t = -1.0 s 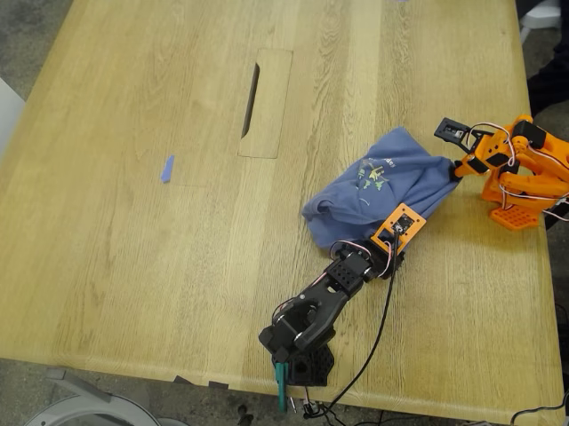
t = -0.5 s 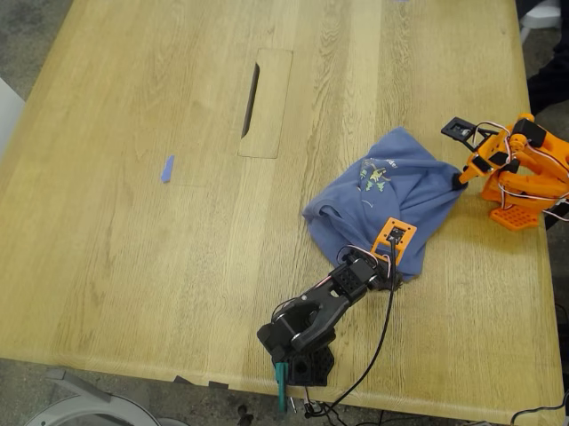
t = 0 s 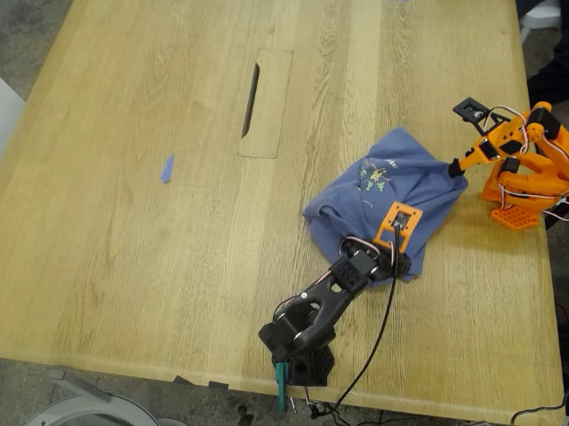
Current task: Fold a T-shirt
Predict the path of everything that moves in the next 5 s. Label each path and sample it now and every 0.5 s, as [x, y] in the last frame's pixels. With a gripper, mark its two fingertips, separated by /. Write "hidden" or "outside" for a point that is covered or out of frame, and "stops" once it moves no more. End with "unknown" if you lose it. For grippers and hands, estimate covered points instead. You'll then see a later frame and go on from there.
left gripper: [407, 274]/[401, 267] [395, 233]/[388, 229] [376, 220]/[370, 217] [357, 207]/[351, 205] [311, 203]/[305, 205] [317, 194]/[311, 196] [375, 193]/[369, 192] [371, 195]/[365, 194] [339, 196]/[333, 197] [314, 202]/[307, 203] [288, 207]/[282, 210]
right gripper: [452, 175]/[450, 166] [444, 173]/[441, 165] [440, 183]/[437, 174] [436, 193]/[433, 184] [451, 170]/[449, 162] [439, 156]/[438, 147] [403, 172]/[401, 163] [400, 185]/[398, 177] [422, 184]/[420, 176] [437, 166]/[437, 157] [452, 147]/[455, 138]

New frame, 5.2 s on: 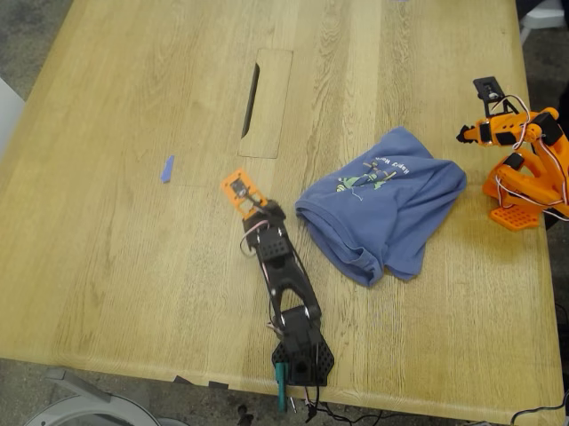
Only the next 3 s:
left gripper: [278, 209]/[272, 213] [261, 262]/[257, 267] [243, 315]/[242, 321] [238, 339]/[239, 345] stops
right gripper: [458, 139]/[461, 130] [492, 138]/[492, 131] [527, 136]/[522, 132] [542, 134]/[535, 132] stops

